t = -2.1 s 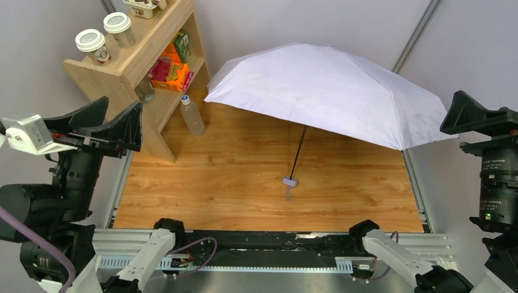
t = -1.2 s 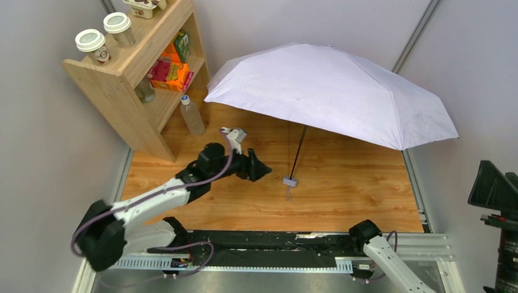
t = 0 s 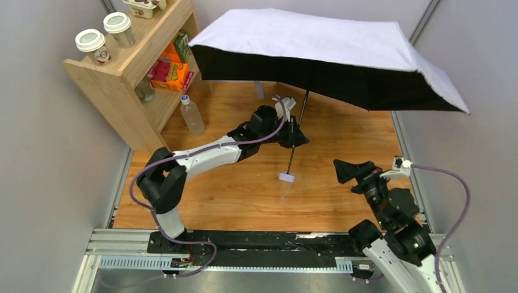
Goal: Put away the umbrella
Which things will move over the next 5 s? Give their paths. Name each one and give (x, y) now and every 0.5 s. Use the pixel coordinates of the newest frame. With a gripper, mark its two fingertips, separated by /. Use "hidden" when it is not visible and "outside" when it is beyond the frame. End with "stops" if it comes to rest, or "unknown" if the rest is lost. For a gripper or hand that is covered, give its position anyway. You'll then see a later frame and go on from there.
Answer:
lavender folding umbrella: (322, 66) (346, 74) (347, 77) (339, 70) (330, 57) (333, 62) (321, 63) (316, 65) (310, 64) (301, 61) (291, 56)
robot's left gripper: (309, 142)/(310, 142) (307, 153)/(307, 153) (301, 147)/(302, 147) (296, 149)/(305, 154) (303, 157)/(312, 164) (307, 169)/(308, 169) (296, 167)/(296, 168) (296, 169)/(296, 169) (303, 171)/(303, 171) (301, 166)/(301, 166) (285, 158)/(285, 158)
robot's right gripper: (334, 160)/(351, 166) (316, 109)/(335, 120) (310, 108)/(324, 116) (303, 99)/(305, 99) (296, 87)/(297, 87) (301, 79)/(305, 83) (304, 48)/(312, 60) (316, 44)/(318, 61) (318, 34)/(315, 47) (306, 38)/(308, 54) (290, 89)/(302, 98)

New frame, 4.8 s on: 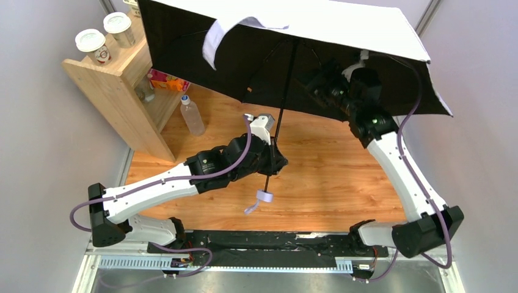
lavender folding umbrella: (291, 57) (294, 57) (301, 61) (301, 59) (306, 63) (311, 67) (320, 81) (330, 97) (323, 82) (304, 63) (287, 68)
robot's left gripper: (287, 160)/(287, 160) (288, 162)/(288, 162) (297, 167)/(297, 168) (300, 166)/(301, 166) (302, 165)/(302, 165) (299, 176)/(299, 176) (313, 189)/(313, 189) (304, 200)/(304, 200) (309, 189)/(309, 189) (314, 162)/(314, 162) (311, 165)/(311, 165)
robot's right gripper: (296, 75)/(306, 87) (307, 74)/(315, 85) (302, 41)/(300, 54) (305, 34)/(302, 41) (302, 36)/(301, 37) (313, 52)/(312, 53) (320, 54)/(320, 55) (331, 70)/(332, 71) (322, 59)/(323, 60) (306, 59)/(304, 64) (285, 44)/(289, 54)

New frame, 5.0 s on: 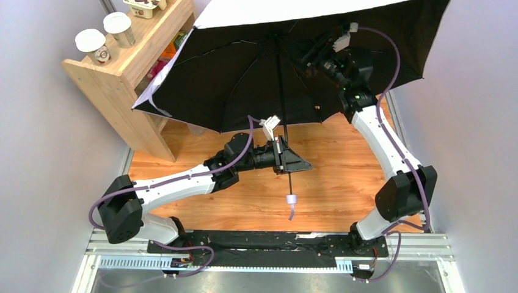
lavender folding umbrella: (287, 68) (287, 68) (280, 66) (280, 65) (316, 85) (294, 92) (294, 85) (296, 78) (303, 86) (286, 80) (278, 71)
robot's left gripper: (311, 165)/(311, 165) (307, 168)/(307, 168) (306, 166)/(306, 166) (304, 166)/(304, 166) (289, 186)/(289, 186) (276, 166)/(283, 167) (278, 175)/(278, 175) (278, 169)/(278, 169) (272, 168)/(272, 168) (263, 161)/(263, 161) (263, 152)/(263, 152)
robot's right gripper: (285, 45)/(289, 55) (273, 54)/(282, 62) (268, 48)/(274, 54) (268, 53)/(269, 54) (294, 82)/(295, 83) (288, 68)/(288, 70) (292, 47)/(291, 48) (288, 59)/(287, 60) (275, 89)/(275, 90) (256, 111)/(262, 116) (252, 129)/(264, 133)

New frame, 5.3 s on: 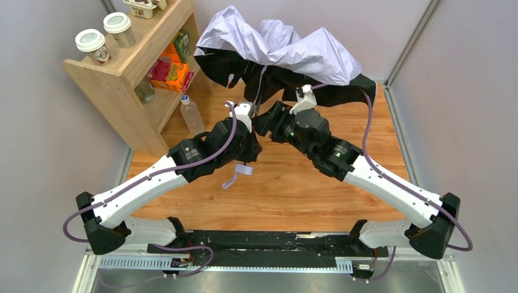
lavender folding umbrella: (280, 65) (286, 65) (283, 66) (272, 67) (272, 64) (276, 60) (252, 51) (235, 46) (258, 54) (275, 53) (277, 91)
robot's left gripper: (262, 148)/(262, 148) (265, 155)/(265, 155) (259, 153)/(271, 157) (271, 155)/(277, 156) (259, 145)/(268, 147) (281, 153)/(281, 153) (258, 134)/(258, 134) (253, 137)/(253, 137) (267, 147)/(267, 147) (270, 144)/(270, 144) (264, 157)/(281, 165)
robot's right gripper: (250, 121)/(264, 124) (249, 117)/(255, 118) (256, 108)/(256, 109) (253, 108)/(252, 108) (256, 107)/(255, 107) (261, 108)/(258, 110) (266, 165)/(276, 170) (289, 125)/(303, 129) (275, 111)/(292, 115) (279, 108)/(294, 110) (288, 110)/(288, 110)

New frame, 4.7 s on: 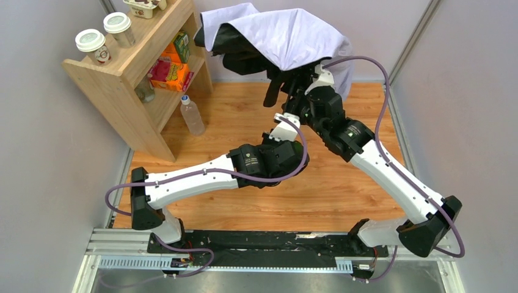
lavender folding umbrella: (280, 50) (274, 121) (272, 125) (272, 125) (268, 120) (273, 111) (276, 106) (278, 100) (286, 100) (297, 106) (302, 104)
robot's left gripper: (273, 145)/(273, 145) (263, 157)/(277, 163) (242, 166)/(258, 168) (264, 168)/(267, 168) (265, 168)/(265, 168) (266, 160)/(266, 160) (269, 158)/(269, 158) (267, 158)/(267, 158) (277, 156)/(277, 156) (290, 162)/(290, 162) (300, 159)/(300, 159)
robot's right gripper: (284, 105)/(284, 105) (289, 108)/(289, 108) (296, 145)/(300, 145) (291, 159)/(304, 161) (278, 134)/(287, 138) (278, 118)/(284, 121) (281, 109)/(285, 112) (268, 136)/(269, 137) (280, 124)/(288, 128) (299, 111)/(303, 116) (302, 103)/(304, 108)

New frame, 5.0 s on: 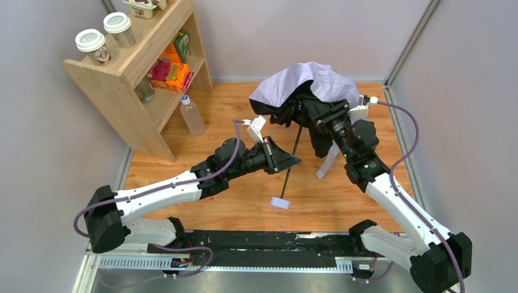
lavender folding umbrella: (303, 104) (301, 102) (293, 115) (293, 113) (291, 101) (298, 113) (300, 118) (303, 121) (302, 124) (297, 120) (283, 131)
robot's left gripper: (301, 160)/(301, 160) (303, 159)/(303, 159) (291, 152)/(291, 152) (283, 152)/(290, 151) (290, 170)/(290, 170) (280, 180)/(280, 180) (279, 182)/(279, 182) (282, 181)/(282, 181) (284, 181)/(284, 181) (260, 154)/(267, 158) (222, 116)/(236, 125)
robot's right gripper: (306, 99)/(307, 104) (301, 96)/(301, 99) (287, 119)/(288, 120) (283, 120)/(284, 120) (283, 106)/(284, 106) (286, 121)/(287, 122) (285, 125)/(286, 126) (289, 128)/(290, 129) (292, 130)/(293, 132) (290, 128)/(291, 127) (290, 141)/(290, 139)

